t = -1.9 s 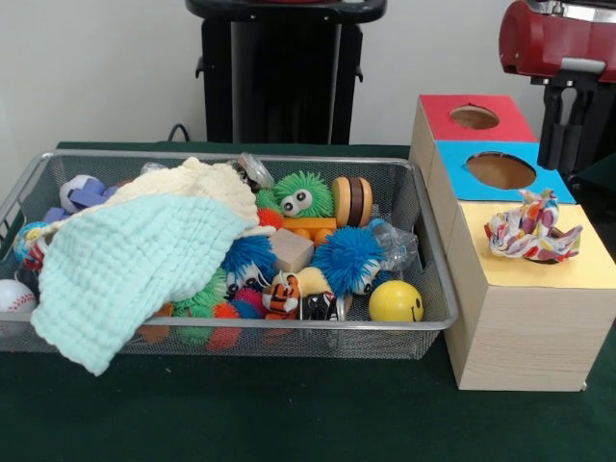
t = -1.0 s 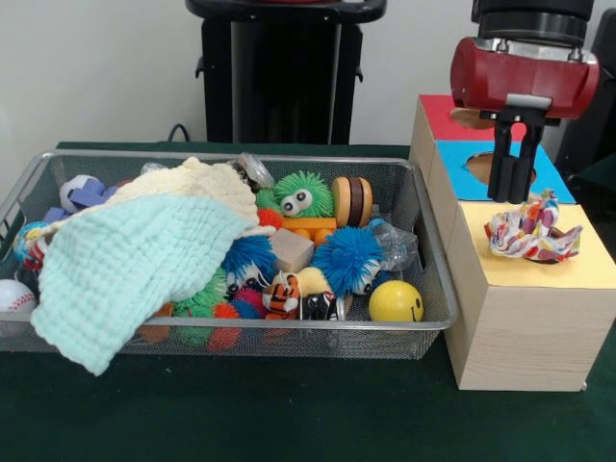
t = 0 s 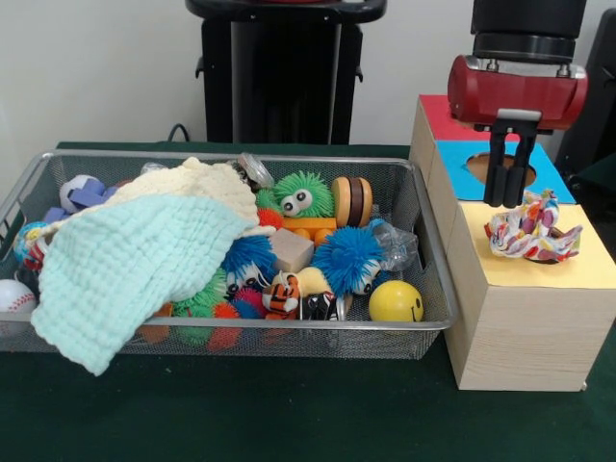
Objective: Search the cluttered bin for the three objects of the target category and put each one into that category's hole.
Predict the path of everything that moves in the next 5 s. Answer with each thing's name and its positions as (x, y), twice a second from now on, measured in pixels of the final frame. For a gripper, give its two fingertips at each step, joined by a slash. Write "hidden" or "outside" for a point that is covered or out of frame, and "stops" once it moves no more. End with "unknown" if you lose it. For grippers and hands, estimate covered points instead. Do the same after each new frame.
gripper: (495, 204)/(495, 204) (502, 202)/(502, 202) (515, 205)/(515, 205) (512, 204)/(512, 204) (514, 200)/(514, 200) (531, 196)/(531, 196) (547, 192)/(547, 192) (551, 192)/(551, 192) (566, 190)/(566, 190) (559, 188)/(559, 188) (542, 192)/(542, 192)

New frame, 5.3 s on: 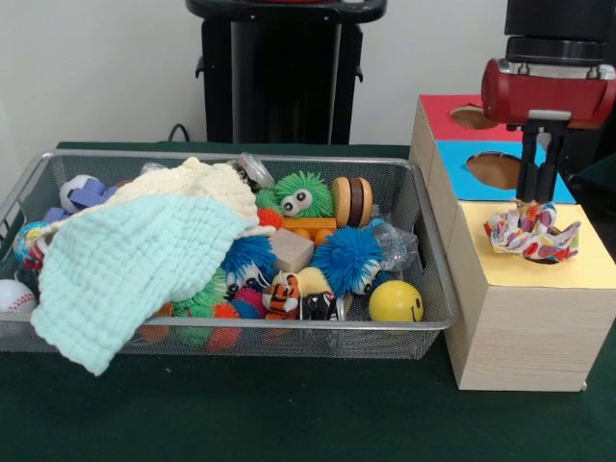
gripper: (527, 200)/(527, 200) (508, 210)/(508, 210) (516, 216)/(516, 216) (520, 218)/(520, 218) (521, 219)/(521, 219) (527, 223)/(527, 223) (528, 225)/(528, 225) (520, 225)/(520, 225) (516, 226)/(516, 226) (530, 227)/(530, 227) (551, 226)/(551, 226)

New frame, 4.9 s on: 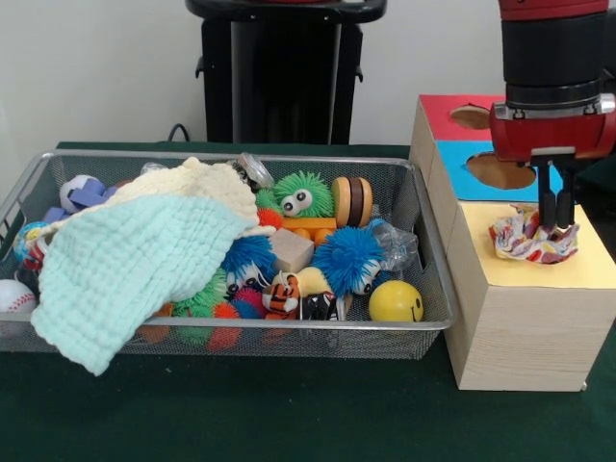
gripper: (549, 226)/(549, 226) (550, 231)/(550, 231) (539, 241)/(539, 241) (528, 257)/(528, 257) (517, 290)/(517, 290) (529, 235)/(529, 235) (541, 141)/(541, 141) (430, 172)/(430, 172) (267, 216)/(267, 216) (231, 227)/(231, 227) (212, 225)/(212, 225)

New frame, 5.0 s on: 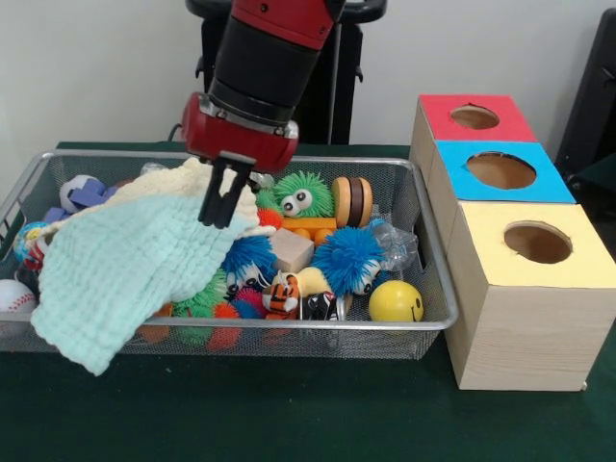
mint green cloth: (129, 267) (129, 267) (125, 261) (135, 253) (142, 252) (146, 253) (153, 254) (160, 253) (163, 252) (178, 255) (210, 245)
cream cloth: (168, 207) (168, 207) (168, 206) (173, 205) (178, 204) (183, 205) (190, 207) (194, 210) (195, 209) (212, 205) (241, 204)
gripper: (203, 223)/(203, 223) (115, 219)/(115, 219) (79, 221)/(79, 221) (123, 232)/(123, 232) (138, 235)/(125, 234) (154, 243)/(122, 240) (169, 260)/(136, 259) (169, 277)/(138, 276) (157, 277)/(156, 277) (189, 258)/(188, 258) (244, 237)/(244, 237)

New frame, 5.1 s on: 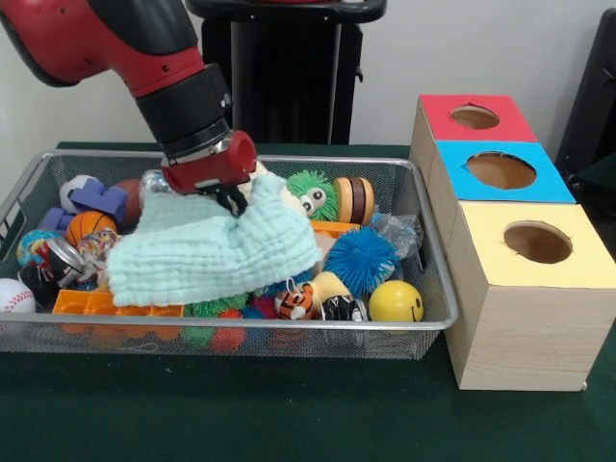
mint green cloth: (214, 244) (263, 251) (295, 245) (328, 242) (347, 235) (357, 230) (362, 231) (357, 233) (343, 236) (332, 247) (325, 252)
cream cloth: (244, 204) (280, 211) (302, 212) (334, 207) (351, 199) (358, 194) (358, 190) (346, 187) (315, 189) (286, 196) (274, 198)
gripper: (242, 237)/(241, 237) (283, 228)/(282, 228) (309, 216)/(309, 216) (350, 208)/(349, 208) (377, 197)/(376, 197) (385, 192)/(384, 192) (407, 184)/(377, 195) (402, 182)/(370, 192) (352, 173)/(320, 180) (282, 188)/(247, 192) (244, 195)/(208, 197)

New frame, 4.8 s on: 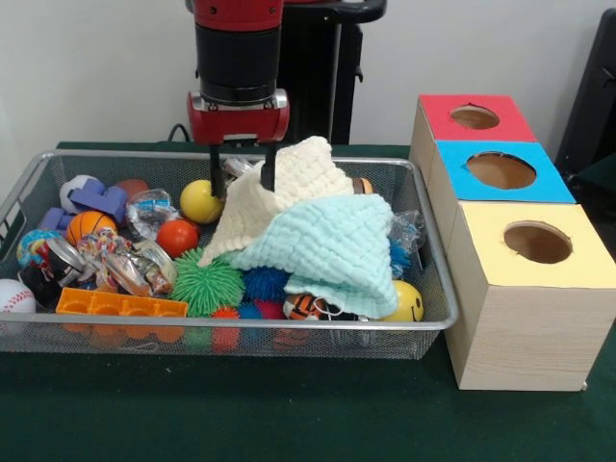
gripper: (258, 194)/(223, 197) (226, 194)/(189, 196) (194, 199)/(156, 200) (158, 206)/(118, 207) (141, 228)/(102, 230) (149, 252)/(113, 255) (143, 257)/(110, 261) (137, 257)/(104, 261) (134, 256)/(101, 260) (125, 259)/(92, 263) (100, 267)/(80, 269)

